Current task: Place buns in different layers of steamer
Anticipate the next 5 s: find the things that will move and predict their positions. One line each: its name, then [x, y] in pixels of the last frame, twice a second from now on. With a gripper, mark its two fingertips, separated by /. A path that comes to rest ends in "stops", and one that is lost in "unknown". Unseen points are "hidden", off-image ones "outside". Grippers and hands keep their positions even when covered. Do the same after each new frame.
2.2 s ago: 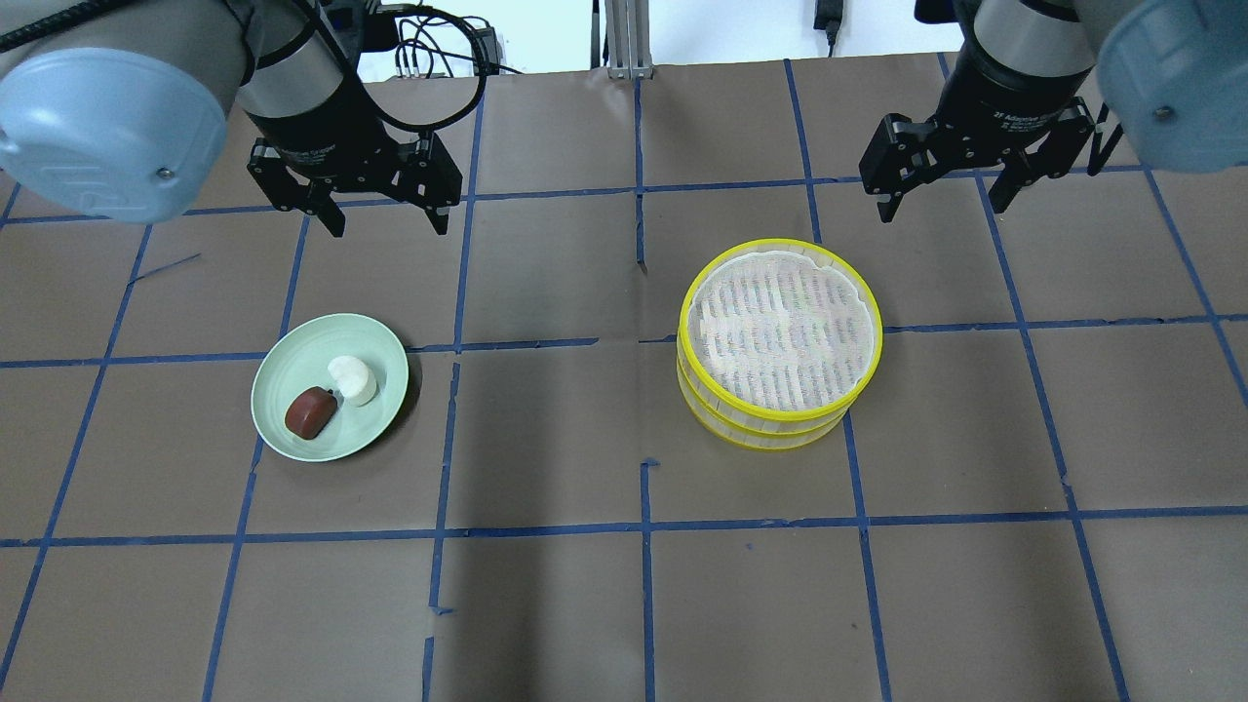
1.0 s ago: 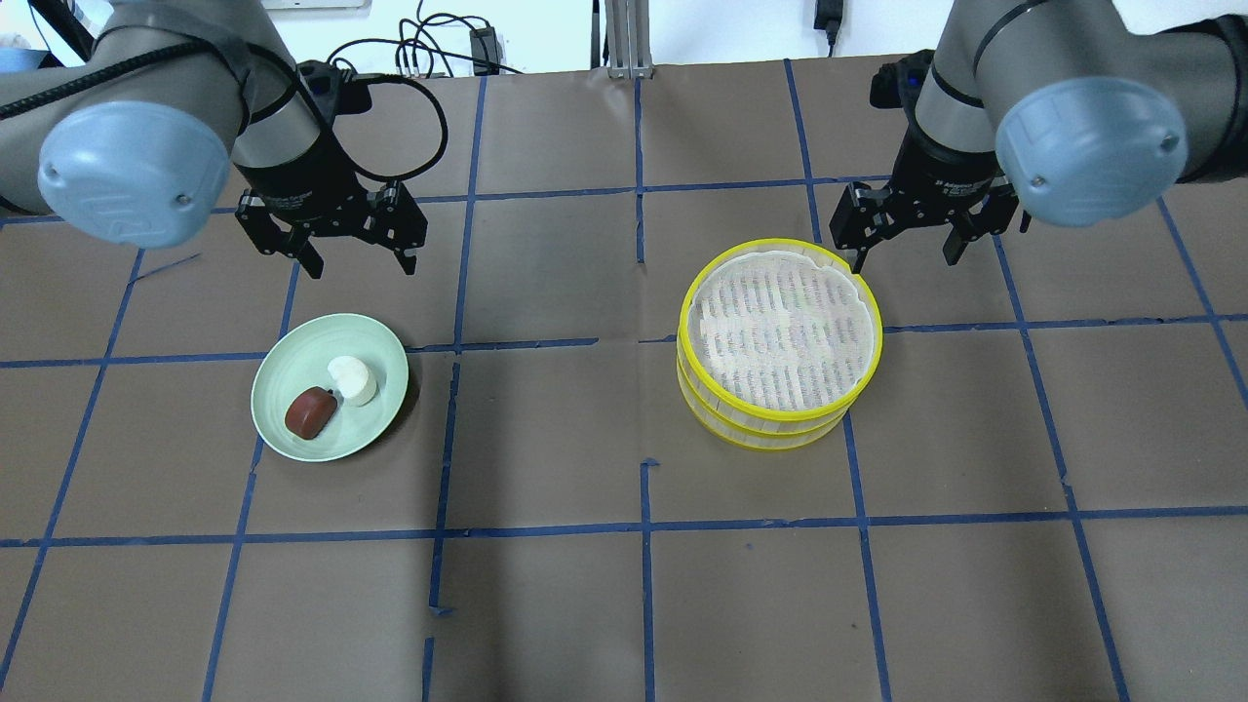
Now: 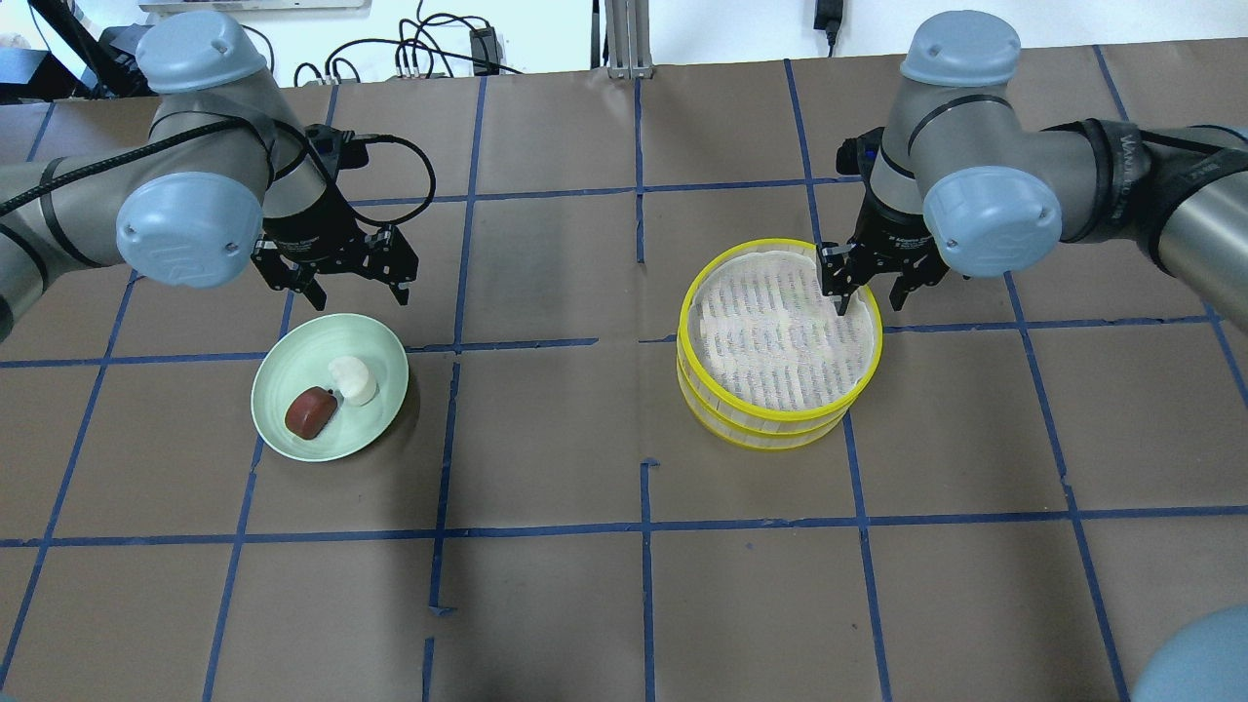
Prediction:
yellow-rimmed steamer tray: [780, 335] [782, 332] [798, 307] [814, 282] [855, 267] [895, 264] [901, 269] [909, 281] stops
white bun: [351, 378] [351, 378] [351, 378] [351, 378] [351, 378] [351, 378] [351, 362] [416, 314] [587, 296] [691, 315] [698, 327]
robot's left gripper: [327, 306]/[402, 300] [327, 304]/[402, 299] [326, 304]/[402, 298] [320, 311]/[390, 306] [324, 347]/[382, 344] [326, 368]/[368, 366] [338, 348]/[348, 348] [392, 287]/[399, 286] [584, 276]/[591, 273] [688, 311]/[699, 307] [654, 312]/[713, 288]
robot's right gripper: [841, 305]/[896, 301] [858, 308]/[874, 307] [861, 306]/[868, 306] [883, 272]/[891, 272] [974, 245]/[982, 244] [997, 241]/[1005, 240] [1002, 242]/[1010, 241] [1012, 254]/[1020, 253] [1021, 256]/[1030, 254] stops

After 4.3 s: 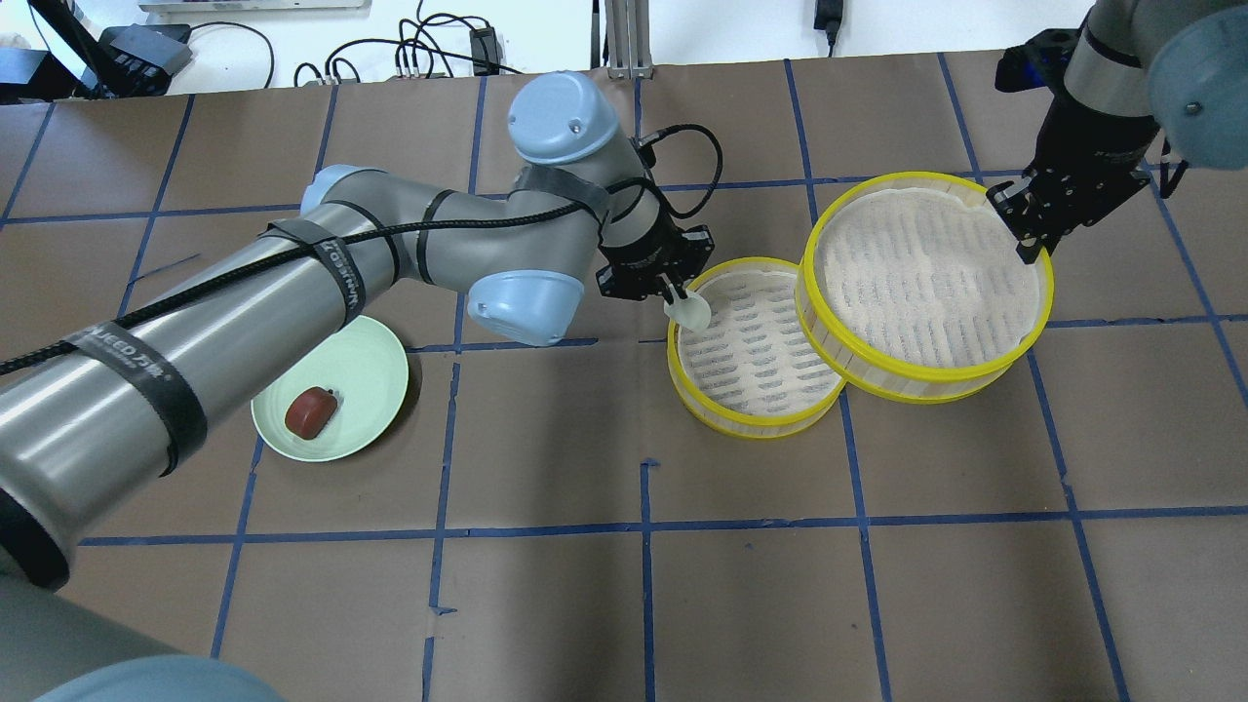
yellow-rimmed steamer tray: [924, 287] [918, 287] [912, 288] [851, 298] [794, 310] [777, 317] stops
white bun: [688, 310] [695, 323] [702, 335] [704, 339] hidden hidden hidden hidden hidden hidden hidden
brown bun: [310, 411] [310, 411] [310, 411] [310, 411] [310, 411] [311, 409] [312, 406] [327, 364] [342, 321] [380, 312] [412, 306]
robot's left gripper: [671, 296]/[680, 293] [672, 320]/[717, 301] [557, 294]/[624, 274] [383, 316]/[450, 314] [306, 380]/[366, 389] [302, 397]/[353, 404] [320, 395]/[330, 396] [310, 341]/[317, 342] [348, 301]/[356, 302] [408, 287]/[418, 287] [417, 286]/[427, 285]
robot's right gripper: [1027, 256]/[1035, 254] [1028, 254]/[1036, 253] [1019, 258]/[1027, 257] [955, 277]/[963, 276] [882, 298]/[890, 298] [872, 304]/[879, 304] stops

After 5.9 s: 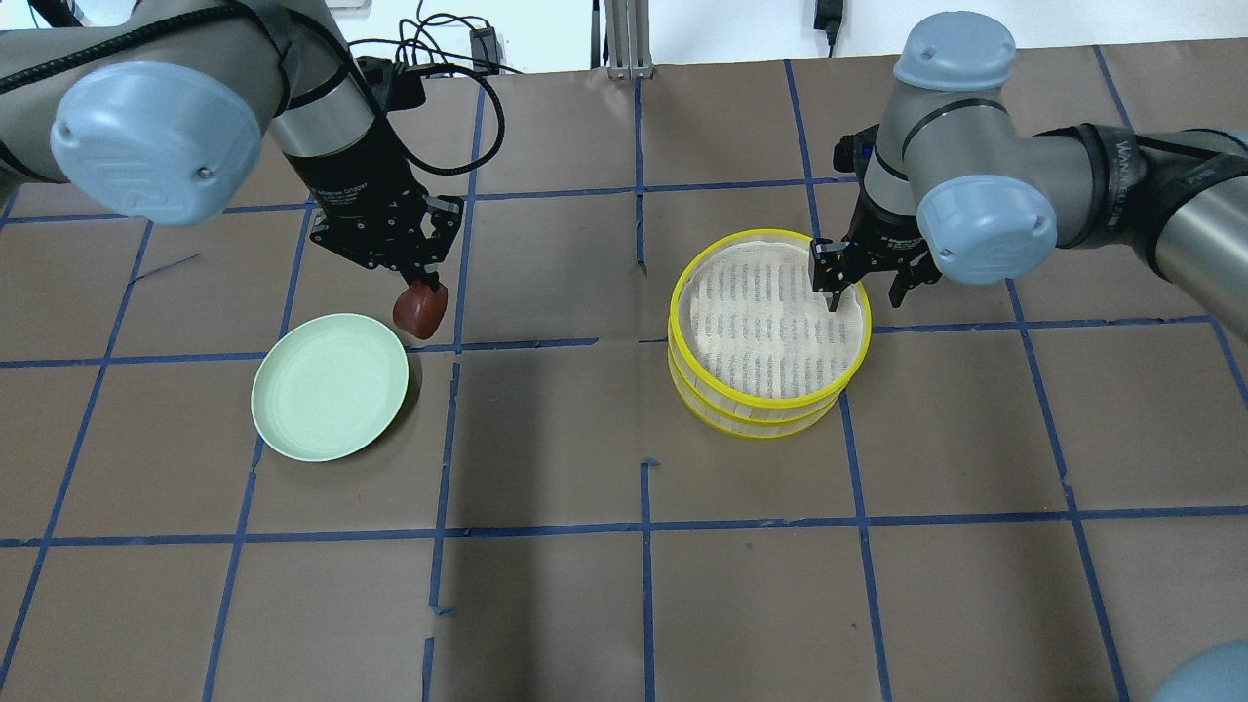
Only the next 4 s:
brown bun: [419, 308] [561, 294] [704, 279] [710, 301] [719, 306] stops
robot's left gripper: [426, 287]/[435, 286] [554, 263]/[562, 261] [692, 258]/[701, 252] [710, 292]/[724, 284] [656, 279]/[725, 245] [500, 245]/[583, 229] [322, 260]/[421, 262] [291, 277]/[391, 282] [291, 259]/[390, 264]
robot's right gripper: [837, 301]/[891, 298] [872, 250]/[956, 246] [935, 227]/[1037, 225] [948, 216]/[1060, 214] [942, 230]/[1054, 228] [939, 231]/[1051, 229] [936, 234]/[1046, 231] [936, 231]/[1047, 228] [933, 219]/[1044, 214]

